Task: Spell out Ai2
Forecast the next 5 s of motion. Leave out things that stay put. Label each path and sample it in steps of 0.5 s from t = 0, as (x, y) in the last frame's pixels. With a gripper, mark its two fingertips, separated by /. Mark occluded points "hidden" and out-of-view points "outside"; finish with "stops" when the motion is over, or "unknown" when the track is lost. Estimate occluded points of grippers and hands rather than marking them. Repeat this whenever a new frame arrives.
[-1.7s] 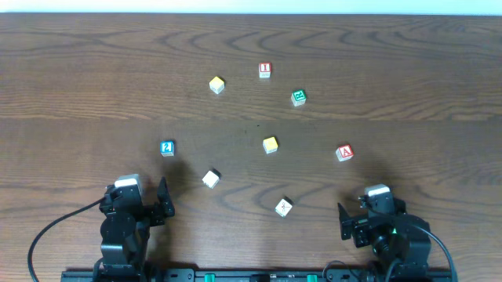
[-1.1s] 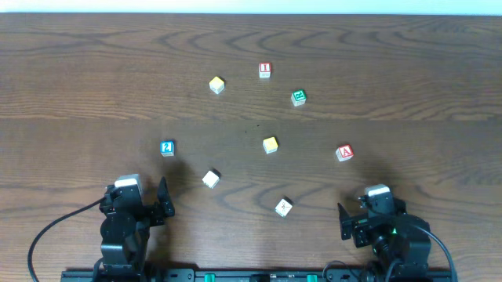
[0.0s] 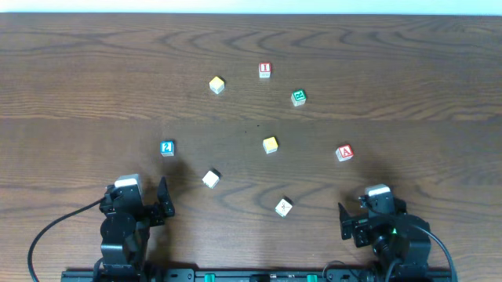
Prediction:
robot's right gripper: (341, 205)/(379, 195) (328, 182)/(365, 164) (329, 175)/(342, 168) (302, 106)/(318, 106) (249, 34)/(281, 32) (244, 59)/(275, 58) (257, 69)/(275, 68) (261, 70)/(271, 69) (263, 79)/(272, 78) (256, 77)/(266, 76) (258, 110)/(267, 109)

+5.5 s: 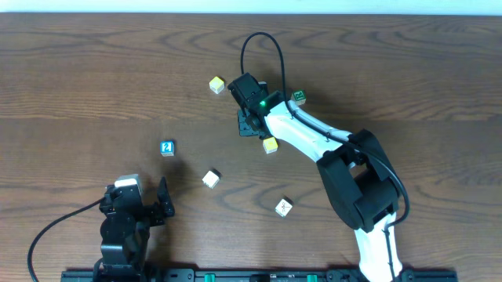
yellow-topped block: (271, 145) (271, 145) (271, 145) (271, 145) (271, 146) (271, 146) (271, 147) (276, 161) (280, 167) stops
robot's right gripper: (252, 125)/(261, 124) (257, 126)/(266, 126) (256, 127)/(265, 127) (255, 128)/(266, 128) (250, 131)/(271, 131) (256, 124)/(275, 123) (271, 137)/(271, 137) (275, 147)/(275, 147) (283, 132)/(284, 132) (329, 127)/(349, 126) (334, 151)/(355, 148)

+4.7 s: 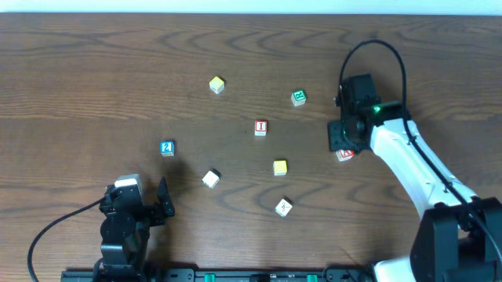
robot's right gripper: (334, 141)/(354, 140) (334, 155)/(355, 153) (339, 154)/(357, 151) (338, 156)/(349, 154) (289, 100)/(299, 98) (235, 120)/(244, 117) (240, 127)/(249, 126) (239, 128)/(248, 127) (237, 128)/(246, 127) (237, 130)/(250, 129) (236, 126)/(251, 126)

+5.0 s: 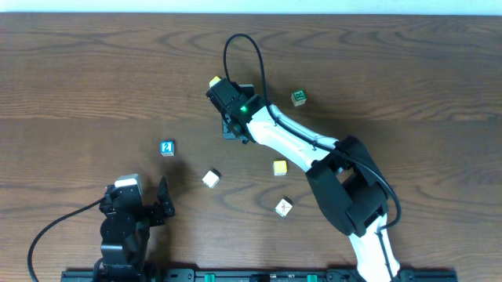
robot's left gripper: (128, 177)/(168, 175) (128, 177)/(168, 175) (128, 177)/(168, 175) (115, 176)/(156, 171) (124, 169)/(165, 167) (142, 146)/(179, 146) (160, 148)/(193, 148) (164, 144)/(192, 144) (165, 142)/(184, 142) (168, 142)/(179, 142) (172, 142)/(181, 141)
robot's right gripper: (236, 126)/(251, 126) (223, 79)/(248, 78) (242, 71)/(278, 62) (306, 126)/(348, 114) (338, 141)/(390, 135) (340, 126)/(393, 123) (340, 127)/(393, 124) (341, 129)/(393, 126) (341, 129)/(393, 126) (342, 128)/(396, 125) (377, 132)/(437, 132)

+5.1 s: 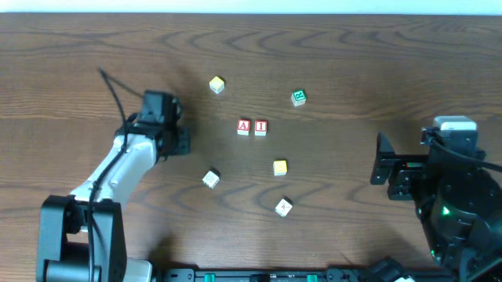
robot's left gripper: (179, 133)/(188, 133) (258, 105)/(267, 108) (286, 118)/(294, 122) (286, 121)/(295, 124) (285, 128)/(294, 131) (285, 125)/(294, 128) (284, 122)/(298, 126) (292, 80)/(299, 82) (200, 69)/(201, 69) (229, 111)/(229, 111) (230, 116)/(231, 116)
robot's right gripper: (380, 135)/(441, 134) (381, 134)/(442, 134) (384, 128)/(446, 129) (384, 125)/(447, 127) (384, 125)/(447, 127) (384, 125)/(447, 127) (384, 126)/(447, 127) (392, 125)/(426, 127) (383, 120)/(383, 120) (322, 119)/(322, 119) (299, 127)/(299, 127)

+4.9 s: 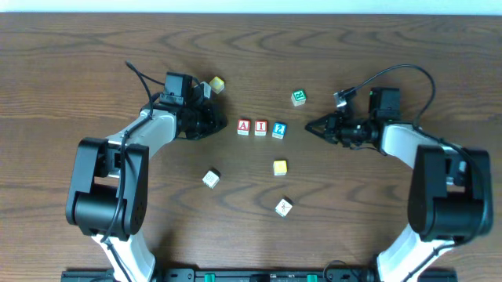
robot's left gripper: (230, 118)/(231, 118) (235, 114)/(236, 113) (236, 114)/(237, 114) (242, 116)/(243, 116) (242, 117)/(243, 117) (242, 120)/(242, 120) (247, 121)/(248, 121) (248, 121)/(248, 121) (248, 123)/(249, 123) (248, 124)/(248, 123) (216, 98)/(217, 97)
robot's right gripper: (306, 127)/(306, 127) (294, 127)/(294, 127) (290, 129)/(290, 129) (287, 129)/(287, 129) (289, 130)/(289, 130) (283, 133)/(283, 133) (282, 130)/(282, 130) (280, 128)/(280, 128) (280, 125)/(280, 125) (282, 128)/(282, 128) (305, 102)/(305, 102)

